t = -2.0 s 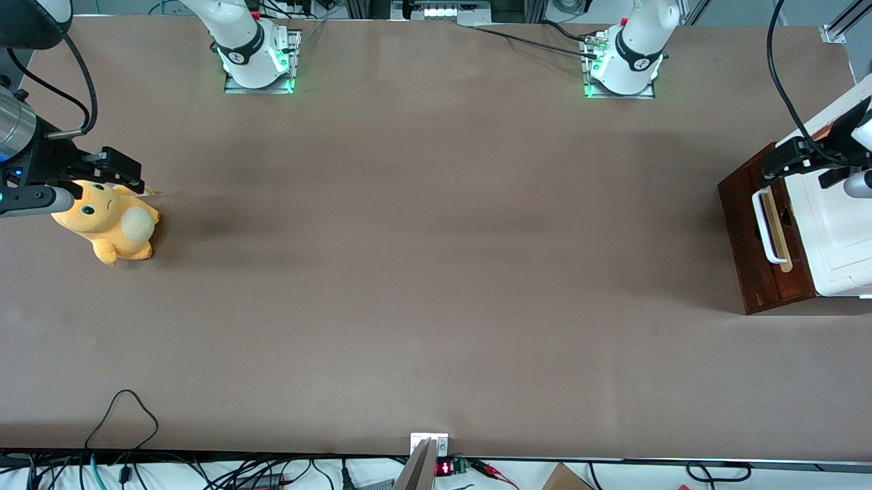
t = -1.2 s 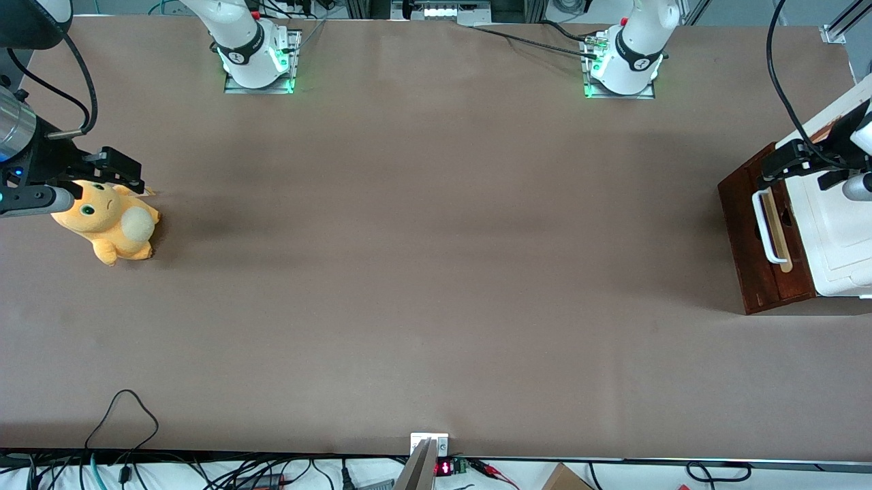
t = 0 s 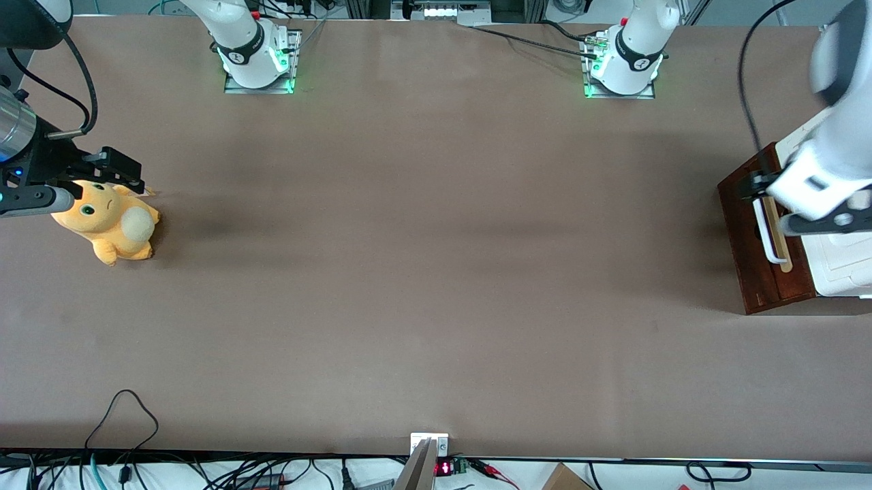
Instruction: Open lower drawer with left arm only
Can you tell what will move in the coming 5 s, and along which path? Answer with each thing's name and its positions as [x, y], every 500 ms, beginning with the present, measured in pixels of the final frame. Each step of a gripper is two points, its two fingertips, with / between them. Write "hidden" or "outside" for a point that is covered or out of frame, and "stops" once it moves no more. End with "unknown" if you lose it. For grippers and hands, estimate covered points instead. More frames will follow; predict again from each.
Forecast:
gripper: [750, 197]/[812, 192] [756, 211]/[818, 201] [738, 220]/[784, 211] [727, 225]/[762, 221] [718, 228]/[751, 228] [723, 230]/[754, 229] [727, 231]/[759, 225] [735, 230]/[766, 225] [740, 227]/[771, 223] [748, 226]/[779, 222] [758, 223]/[786, 219]

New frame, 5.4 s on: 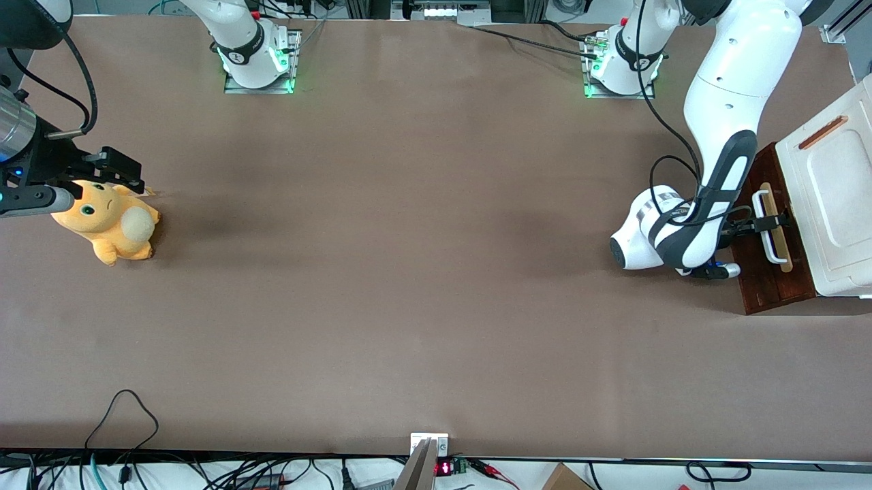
gripper: [763, 222]/[786, 218] [767, 221]/[784, 219] [768, 221]/[782, 220] [768, 221]/[779, 220] [769, 221]/[778, 220] [770, 221]/[778, 220] [771, 221]/[778, 220] [772, 221]/[779, 220] [770, 221]/[778, 220] [768, 222]/[775, 220] [758, 222]/[765, 221]

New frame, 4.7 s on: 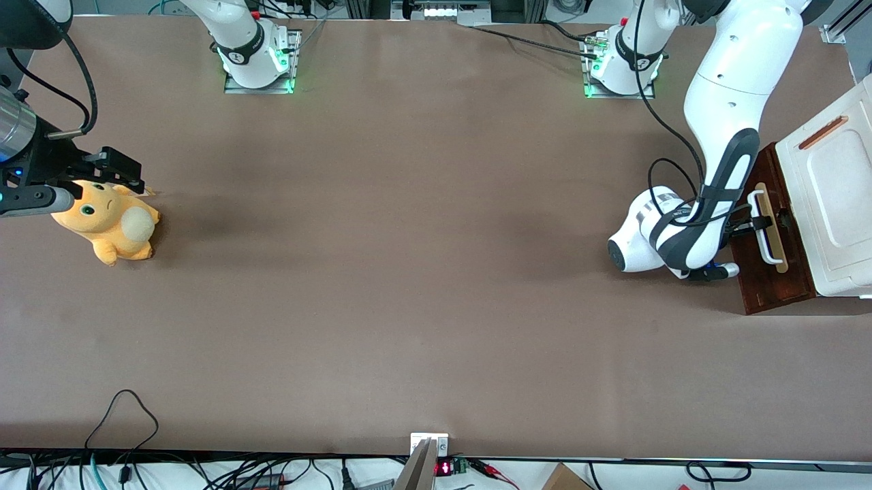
wooden drawer with white handle: [813, 225] [804, 226] [796, 226] [787, 226] [778, 226] [769, 225] [765, 225] [760, 224] stops
gripper: [764, 222]/[772, 220] [754, 222]/[761, 221] [744, 222]/[751, 220] [736, 221]/[742, 220] [727, 221]/[734, 220] [720, 221]/[726, 220] [714, 220]/[720, 219] [710, 219]/[716, 218] [705, 217]/[711, 216] [684, 210]/[700, 205] [686, 219]/[718, 211]

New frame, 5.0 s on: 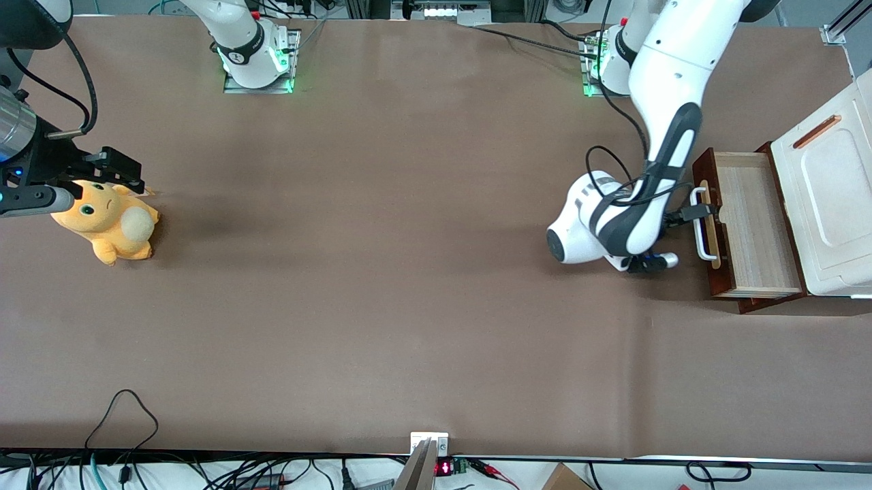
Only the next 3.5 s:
gripper: [683, 218]/[715, 209] [709, 220]/[754, 213] [736, 219]/[793, 209] [754, 217]/[813, 205] [762, 232]/[815, 219] [759, 231]/[814, 230] [769, 232]/[827, 231] [753, 219]/[813, 220]

